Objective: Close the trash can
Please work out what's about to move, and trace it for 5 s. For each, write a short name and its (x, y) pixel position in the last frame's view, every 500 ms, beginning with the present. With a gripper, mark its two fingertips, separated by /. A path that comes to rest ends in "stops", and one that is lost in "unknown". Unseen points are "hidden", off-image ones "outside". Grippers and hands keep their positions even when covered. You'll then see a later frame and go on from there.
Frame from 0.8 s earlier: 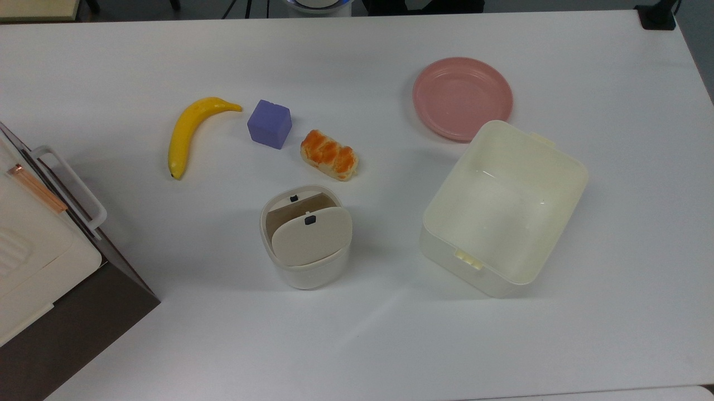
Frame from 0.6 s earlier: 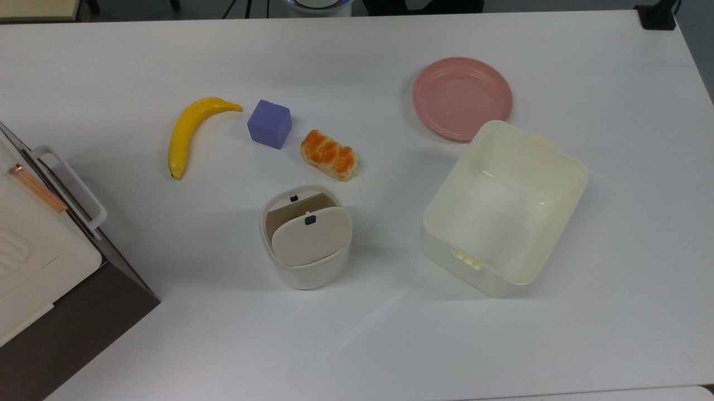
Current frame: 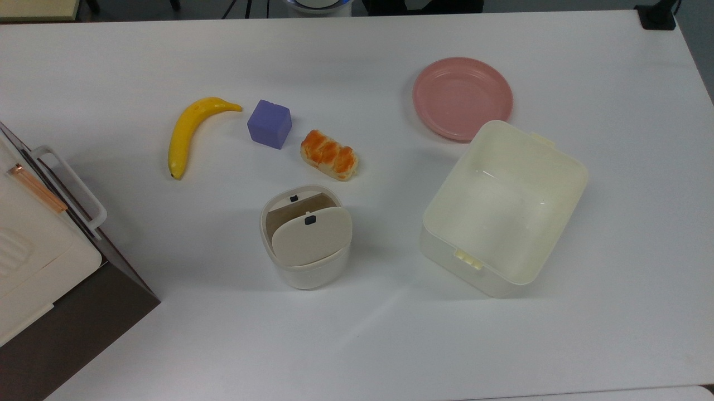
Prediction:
gripper: outside outside outside outside outside outside (199, 1)/(232, 1) (250, 57)/(250, 57) (269, 139)/(270, 139) (272, 217)/(272, 218) (294, 244)/(295, 244)

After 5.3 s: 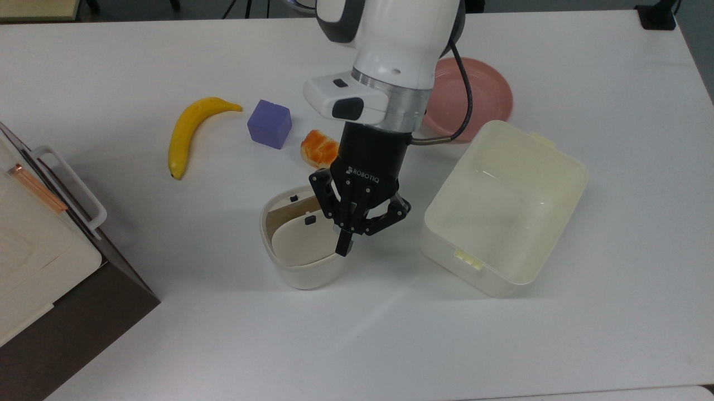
gripper: (340, 253)/(341, 253) (333, 254)/(333, 254) (314, 241)/(314, 242) (289, 213)/(290, 214) (278, 209)/(278, 210) (277, 207)/(277, 207) (276, 207)/(277, 207) (275, 207)/(275, 207) (270, 195)/(271, 196) (214, 109)/(223, 116) outside/(246, 5)

